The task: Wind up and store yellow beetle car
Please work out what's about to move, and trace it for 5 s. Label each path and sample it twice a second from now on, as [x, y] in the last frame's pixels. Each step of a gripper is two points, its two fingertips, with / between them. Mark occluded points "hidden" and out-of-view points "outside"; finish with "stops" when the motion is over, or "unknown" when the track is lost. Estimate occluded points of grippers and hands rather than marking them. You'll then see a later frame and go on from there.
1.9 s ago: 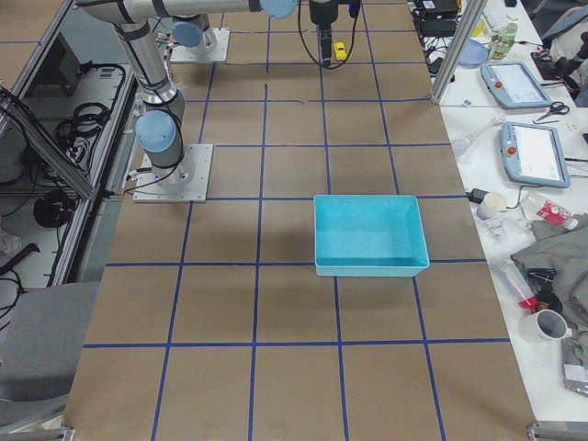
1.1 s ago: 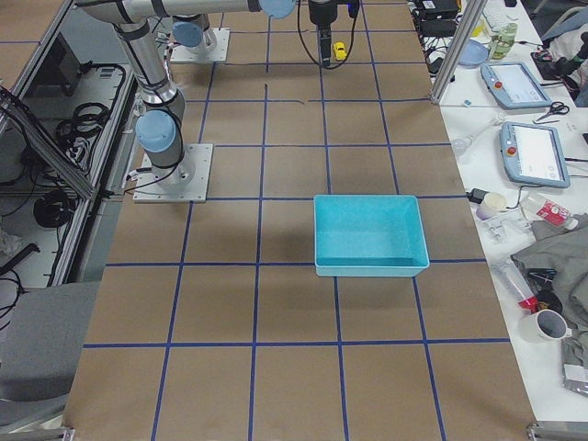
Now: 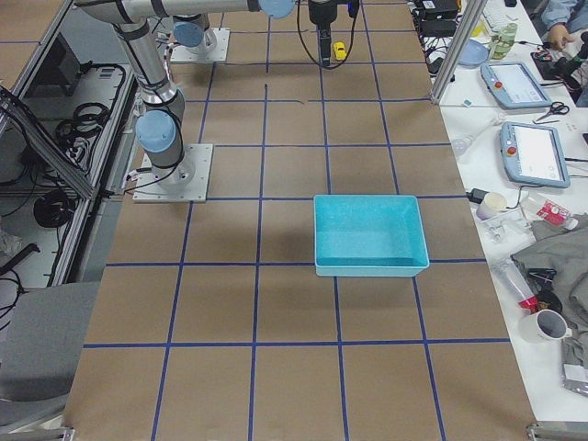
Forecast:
robot's left gripper: outside/[320, 2] outside/[321, 0] outside outside outside/[337, 1] [327, 13]/[346, 16] [326, 25]/[345, 26] [330, 34]/[349, 33] [330, 43]/[349, 42] [330, 48]/[349, 47] [330, 51]/[348, 50]

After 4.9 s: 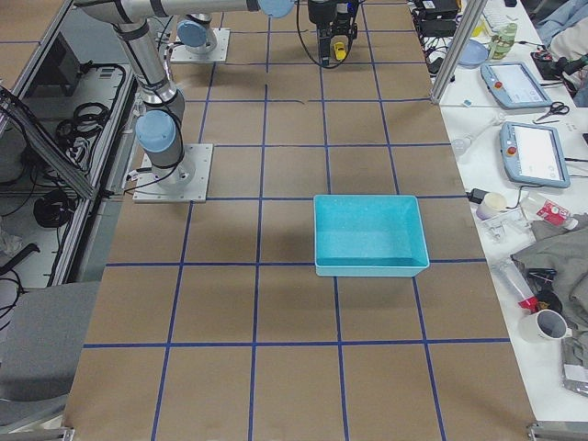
yellow beetle toy car: [339, 51] [341, 51] [342, 55] [343, 61] [343, 64] [342, 64] [342, 63] [341, 60] [341, 56] [341, 53] [341, 47]
robot's left gripper: [330, 50]/[348, 50] [334, 51]/[349, 51] [341, 53]/[350, 52] [343, 61]/[352, 60] [338, 65]/[347, 65] [338, 65]/[347, 66] [338, 64]/[347, 64] [339, 61]/[348, 61] [339, 58]/[348, 58] [338, 53]/[347, 54] [338, 47]/[347, 48]

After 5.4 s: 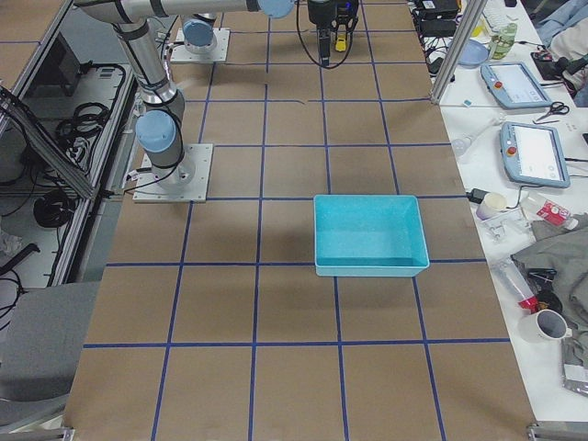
yellow beetle toy car: [341, 41] [340, 37] [339, 32] [338, 30] [339, 30] [339, 31] [342, 38] [345, 45] [348, 52] stops
robot's left gripper: [337, 43]/[346, 43] [336, 38]/[345, 38] [335, 33]/[343, 33] [334, 28]/[348, 28] [332, 27]/[350, 27] [332, 31]/[348, 32] [336, 33]/[344, 33] [341, 40]/[350, 40] [344, 55]/[353, 55] stops

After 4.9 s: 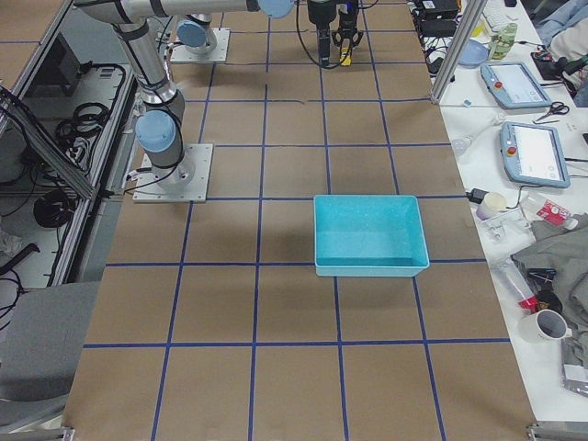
yellow beetle toy car: [345, 56] [344, 48] [343, 40] [343, 53] [342, 88] [342, 123] [343, 156] [344, 187] [345, 194] stops
robot's left gripper: [341, 58]/[350, 58] [341, 49]/[350, 49] [340, 42]/[348, 42] [338, 35]/[353, 35] [340, 26]/[358, 25] [342, 12]/[358, 16] outside outside outside outside outside
robot's right gripper: [324, 49]/[325, 66] [325, 49]/[325, 66] [325, 49]/[325, 67] [324, 49]/[325, 66] [324, 48]/[325, 66] [324, 48]/[325, 66] [323, 48]/[326, 66] [319, 52]/[326, 69] [324, 67]/[338, 83] [334, 103]/[358, 114] [342, 140]/[369, 142]

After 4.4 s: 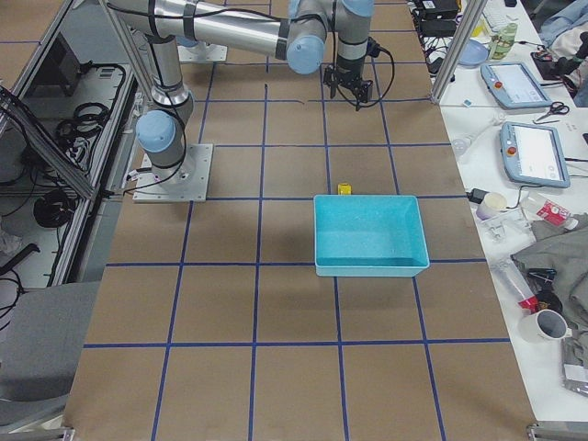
yellow beetle toy car: [345, 194] [345, 194] [345, 194] [345, 194] [345, 194] [345, 194] [345, 194] [345, 194] [355, 191] [366, 188] [371, 190]
robot's right gripper: [333, 98]/[357, 110] [341, 136]/[368, 139] [339, 172]/[365, 173] [334, 183]/[359, 182] [336, 189]/[360, 186] [333, 197]/[358, 196] [331, 196]/[354, 196] [335, 196]/[350, 196] [340, 179]/[352, 179] [355, 163]/[368, 162] [362, 199]/[375, 196]

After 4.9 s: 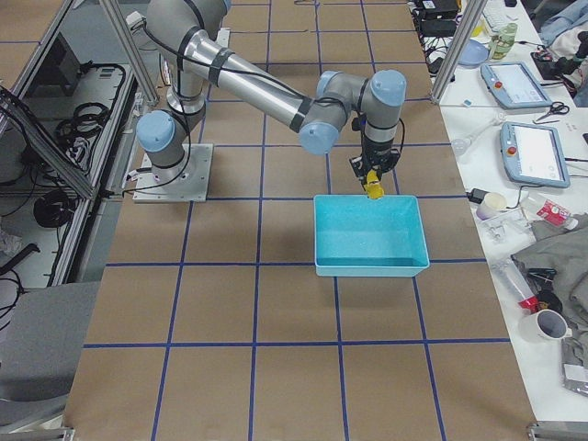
yellow beetle toy car: [373, 186] [367, 202] [361, 218] [357, 232] [357, 235] stops
robot's right gripper: [364, 185]/[377, 182] [360, 218]/[371, 212] [361, 230]/[367, 220] [352, 236]/[356, 226] [356, 241]/[358, 230] [356, 246]/[359, 228] [351, 232]/[359, 209] [345, 182]/[366, 166] [343, 120]/[370, 114] [337, 82]/[363, 87] [334, 63]/[345, 79]

